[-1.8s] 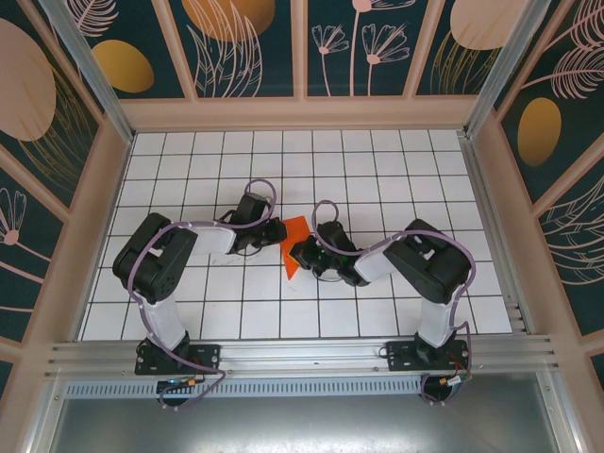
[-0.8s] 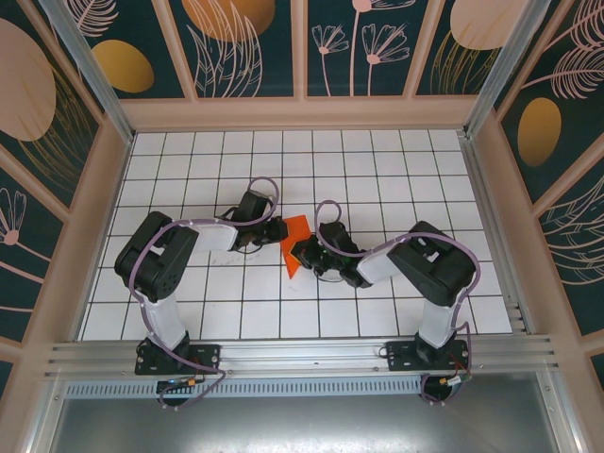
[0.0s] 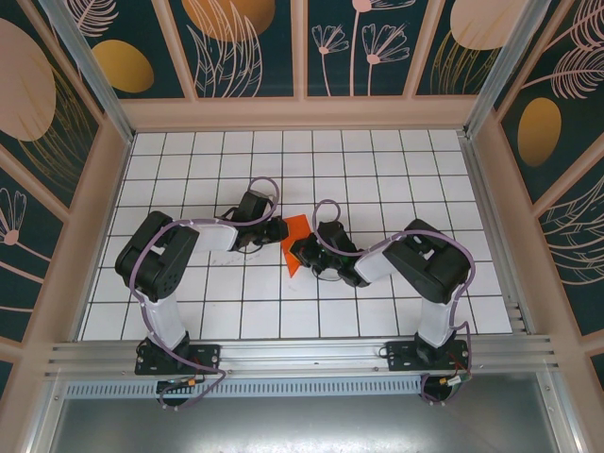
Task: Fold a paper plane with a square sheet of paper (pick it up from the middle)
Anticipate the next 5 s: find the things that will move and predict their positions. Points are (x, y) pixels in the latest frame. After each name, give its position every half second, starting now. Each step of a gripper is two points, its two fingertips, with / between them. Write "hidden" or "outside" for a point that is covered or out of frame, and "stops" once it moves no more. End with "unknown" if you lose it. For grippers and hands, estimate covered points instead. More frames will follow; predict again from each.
robot's left gripper: (283, 232)/(286, 232) (283, 233)/(286, 232) (283, 232)/(286, 232) (283, 233)/(286, 232) (282, 232)/(287, 231) (269, 220)/(274, 218) (272, 235)/(276, 233) (284, 239)/(285, 239) (287, 247)/(287, 247) stops

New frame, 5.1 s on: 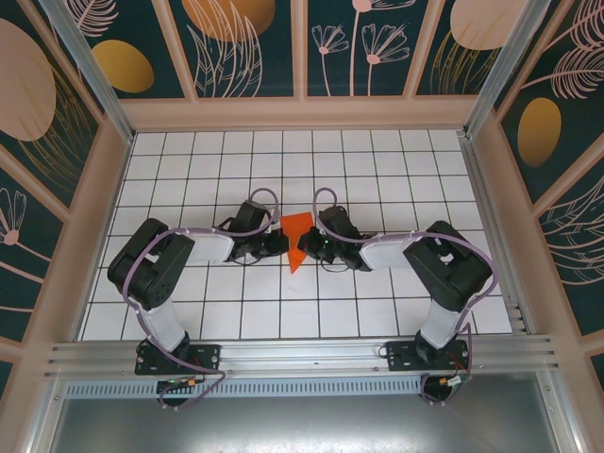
robot's left gripper: (288, 246)/(288, 246) (288, 245)/(289, 245) (289, 242)/(289, 242) (296, 250)/(297, 249) (298, 261)/(298, 261) (301, 253)/(301, 253) (300, 258)/(300, 258) (300, 261)/(301, 261) (297, 268)/(297, 267) (290, 272)/(291, 272) (294, 265)/(294, 265)
robot's right gripper: (300, 245)/(300, 245) (305, 250)/(306, 250) (306, 250)/(307, 250) (307, 250)/(307, 250) (307, 250)/(307, 250) (307, 250)/(307, 250) (307, 250)/(308, 251) (307, 251)/(308, 251) (307, 251)/(307, 251) (308, 253)/(308, 253) (307, 256)/(307, 256)

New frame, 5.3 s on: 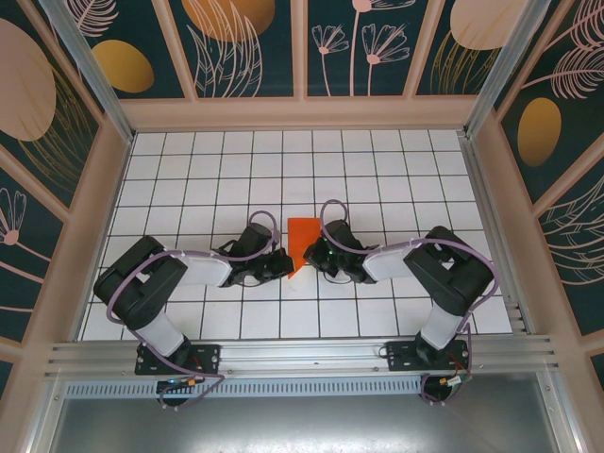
robot's left gripper: (293, 268)/(293, 268) (292, 268)/(293, 268) (291, 269)/(292, 268) (291, 267)/(292, 267) (288, 264)/(289, 264) (294, 256)/(295, 256) (302, 256)/(303, 255) (296, 259)/(296, 259) (288, 262)/(289, 262) (273, 262)/(273, 262) (289, 260)/(289, 259)
robot's right gripper: (306, 255)/(306, 256) (298, 250)/(298, 250) (303, 255)/(303, 255) (337, 236)/(337, 236) (309, 251)/(310, 251) stops

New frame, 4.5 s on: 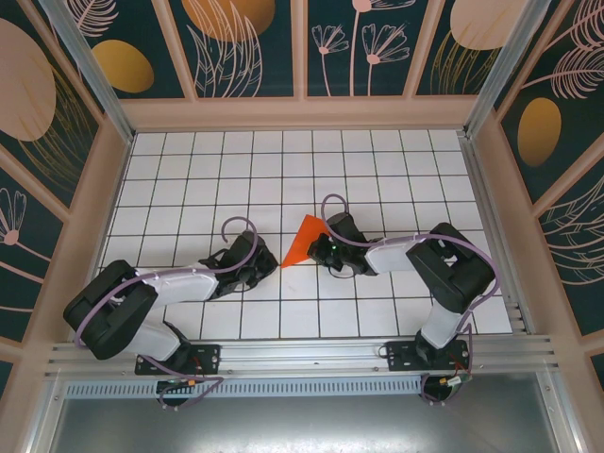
robot's left gripper: (273, 262)/(274, 262) (289, 260)/(289, 260) (288, 262)/(288, 261) (288, 262)/(288, 262) (288, 262)/(288, 261) (294, 241)/(301, 238) (296, 240)/(303, 239) (289, 239)/(300, 237) (273, 234)/(295, 229) (262, 236)/(290, 229) (259, 236)/(289, 231)
robot's right gripper: (311, 252)/(311, 253) (311, 252)/(312, 253) (311, 248)/(311, 248) (300, 257)/(300, 257) (333, 247)/(333, 247) (329, 235)/(338, 241) (322, 242)/(331, 250) (320, 247)/(327, 254) (313, 240)/(317, 245) (315, 239)/(319, 245) (311, 238)/(312, 240)

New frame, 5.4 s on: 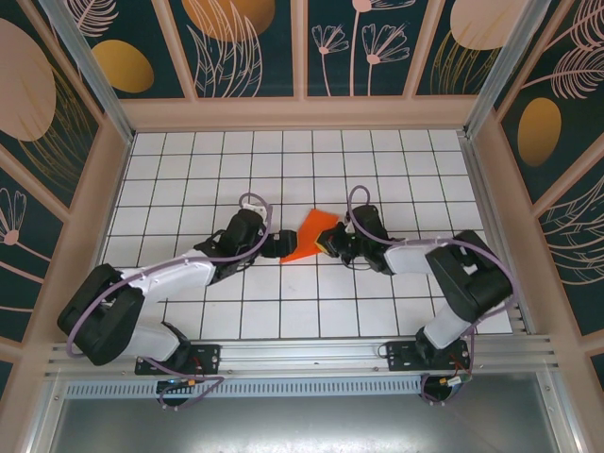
orange folded paper: (311, 235) (319, 237) (319, 237) (321, 242) (322, 243) (324, 245) (326, 247) stops
robot's left gripper: (264, 235)/(293, 237) (279, 233)/(304, 244) (290, 234)/(309, 251) (301, 238)/(312, 253) (305, 245)/(312, 256) (308, 248)/(312, 254) (314, 251)/(316, 254) (319, 254)/(320, 254) (324, 256)/(325, 256) stops
robot's right gripper: (317, 241)/(317, 241) (320, 233)/(321, 234) (321, 237)/(321, 237) (320, 242)/(321, 242) (322, 242)/(322, 242) (320, 239)/(322, 243) (323, 234)/(333, 245) (338, 234)/(350, 244) (335, 243)/(345, 251) (330, 244)/(340, 251) (329, 245)/(339, 251)

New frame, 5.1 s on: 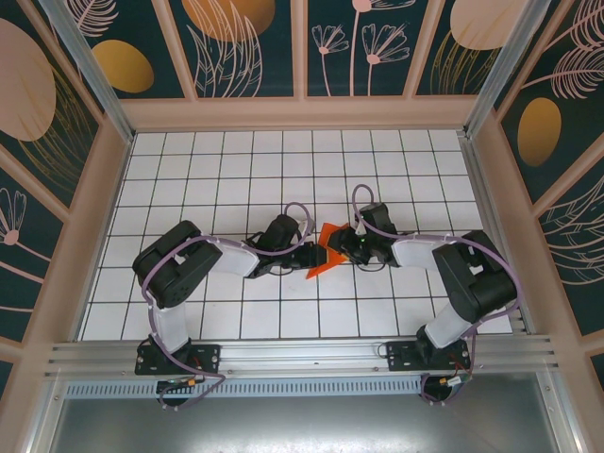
robot's left gripper: (324, 259)/(328, 258) (317, 252)/(322, 251) (319, 257)/(322, 257) (313, 256)/(316, 256) (313, 256)/(315, 256) (311, 255)/(313, 255) (309, 254)/(312, 253) (314, 250)/(317, 249) (312, 250)/(314, 250) stops

